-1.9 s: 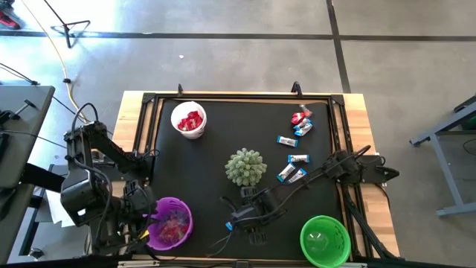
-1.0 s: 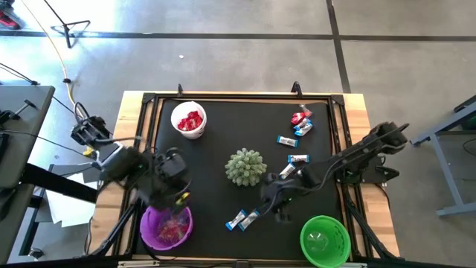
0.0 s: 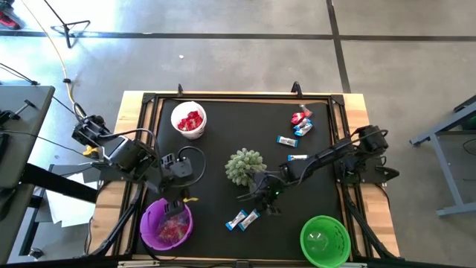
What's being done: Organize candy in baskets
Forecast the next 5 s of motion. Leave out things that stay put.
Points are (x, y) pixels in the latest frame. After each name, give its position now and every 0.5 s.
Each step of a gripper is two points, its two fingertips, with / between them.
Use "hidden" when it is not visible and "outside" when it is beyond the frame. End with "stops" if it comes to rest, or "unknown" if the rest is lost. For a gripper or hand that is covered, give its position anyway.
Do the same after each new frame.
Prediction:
green plastic basket: (325, 241) (325, 241) (325, 241) (325, 241) (325, 241) (326, 241) (331, 242) (337, 244) (340, 244) stops
blue and white candy bar: (249, 220) (249, 220) (249, 219) (258, 219) (282, 221) (302, 223) (313, 230) (323, 237) (329, 242) (329, 245) (329, 246)
left gripper: (182, 205)/(167, 210) (176, 214)/(160, 219) (172, 218)/(156, 223) (169, 217)/(154, 223) (167, 214)/(153, 221) (165, 211)/(153, 219) (165, 210)/(153, 218) (165, 210)/(154, 217) (165, 209)/(154, 216) (166, 209)/(155, 216) (171, 204)/(161, 215)
right gripper: (249, 191)/(258, 208) (244, 207)/(253, 219) (243, 213)/(250, 222) (255, 216)/(260, 222) (280, 217)/(284, 223) (302, 219)/(306, 225) (312, 225)/(317, 232) (322, 231)/(327, 239) (325, 232)/(332, 240) (319, 224)/(328, 235) (300, 208)/(310, 221)

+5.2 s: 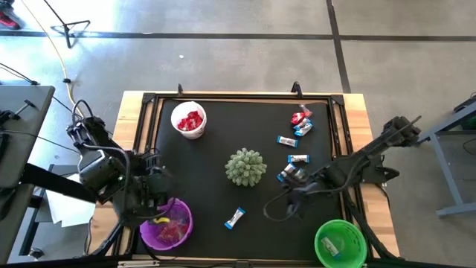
blue and white candy bar: (235, 218) (235, 218) (235, 218) (235, 218) (235, 218) (235, 218) (234, 219) (234, 222) (243, 218) (286, 219) (326, 227)
left gripper: (174, 200)/(165, 215) (177, 200)/(167, 220) (174, 202)/(165, 221) (171, 204)/(164, 222) (170, 205)/(163, 223) (170, 205)/(163, 223) (170, 205)/(163, 223) (172, 206)/(167, 221) (175, 208)/(171, 220) (184, 202)/(181, 213) (202, 191)/(201, 202)
right gripper: (289, 199)/(298, 213) (254, 201)/(262, 216) (246, 203)/(255, 217) (238, 205)/(248, 218) (234, 207)/(244, 219) (234, 210)/(243, 218) (236, 213)/(241, 219) (237, 215)/(241, 220) (248, 211)/(252, 216) (292, 213)/(295, 219) (332, 222)/(335, 227)

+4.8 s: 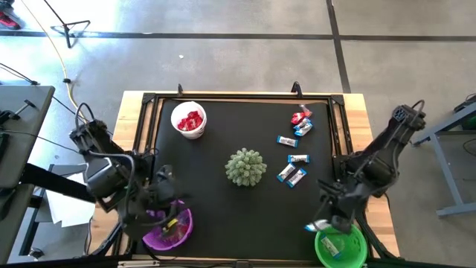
blue and white candy bar: (318, 225) (336, 229) hidden (332, 243) stops
left gripper: (191, 196)/(189, 207) (219, 184)/(218, 195) (225, 178)/(225, 189) (227, 164)/(229, 173) (224, 144)/(226, 151) (205, 133)/(206, 139) (187, 123)/(186, 126) (188, 113)/(189, 117) (189, 103)/(191, 109) stops
right gripper: (325, 220)/(328, 226) (343, 224)/(346, 230) (345, 211)/(354, 225) (335, 191)/(345, 204) (320, 174)/(328, 186) (308, 163)/(314, 178) (296, 152)/(299, 169) (293, 151)/(297, 168) (291, 150)/(295, 167) (292, 151)/(293, 166) (295, 154)/(294, 163)

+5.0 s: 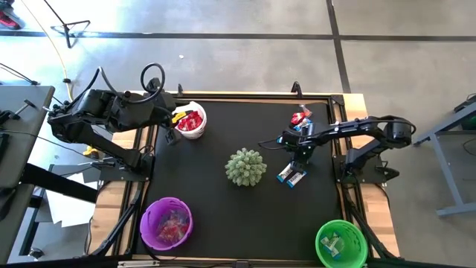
blue and white candy bar: hidden (302, 166) (316, 194) (340, 235) (340, 245) stops
left gripper: (190, 103)/(193, 112) (185, 107)/(186, 116) (182, 108)/(184, 116) (181, 105)/(184, 114) (181, 103)/(184, 112) (180, 105)/(183, 114) (179, 108)/(182, 116) (178, 110)/(181, 118) (178, 110)/(181, 118) (178, 116)/(181, 124) (178, 122)/(181, 130)
right gripper: (295, 154)/(294, 163) (301, 162)/(298, 167) (316, 190)/(312, 194) (340, 230)/(335, 233) (336, 232)/(326, 234) (318, 213)/(308, 218) (299, 190)/(292, 201) (288, 174)/(285, 190) (290, 171)/(291, 188) (290, 169)/(296, 188) (289, 171)/(298, 186)

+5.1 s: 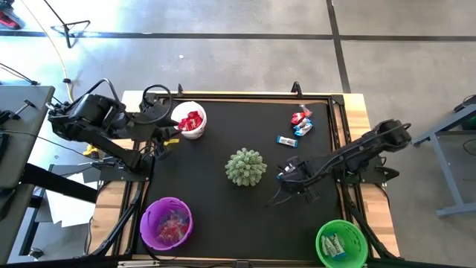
blue and white candy bar: hidden hidden hidden hidden (302, 197) (322, 221) (338, 241) (337, 243) stops
right gripper: (289, 171)/(298, 185) (291, 173)/(298, 182) (292, 177)/(297, 185) (293, 181)/(295, 188) (302, 193)/(301, 199) (323, 217)/(321, 223) (336, 231)/(332, 238) (314, 202)/(313, 212) (292, 172)/(294, 186) (278, 158)/(283, 173) (279, 164)/(288, 179)

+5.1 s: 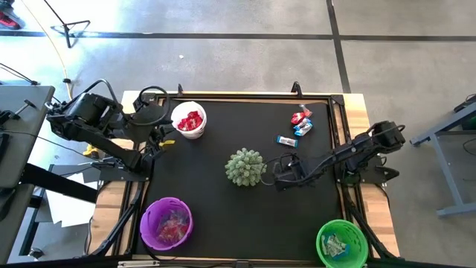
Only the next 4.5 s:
blue and white candy bar: hidden hidden hidden (286, 173) (281, 177) (283, 203) (342, 246) (335, 251) (333, 247) (332, 246)
left gripper: (173, 121)/(176, 130) (158, 112)/(160, 121) (145, 106)/(147, 115) (138, 102)/(139, 110) (144, 102)/(145, 111) (167, 110)/(168, 119) (187, 116)/(187, 126) (191, 115)/(194, 123) (188, 106)/(189, 114) (174, 96)/(176, 104)
right gripper: (280, 165)/(289, 179) (280, 165)/(290, 177) (282, 167)/(290, 174) (283, 169)/(290, 172) (278, 172)/(284, 173) (277, 197)/(283, 194) (334, 243)/(338, 238) (327, 236)/(342, 243) (314, 213)/(327, 222) (292, 167)/(297, 179)

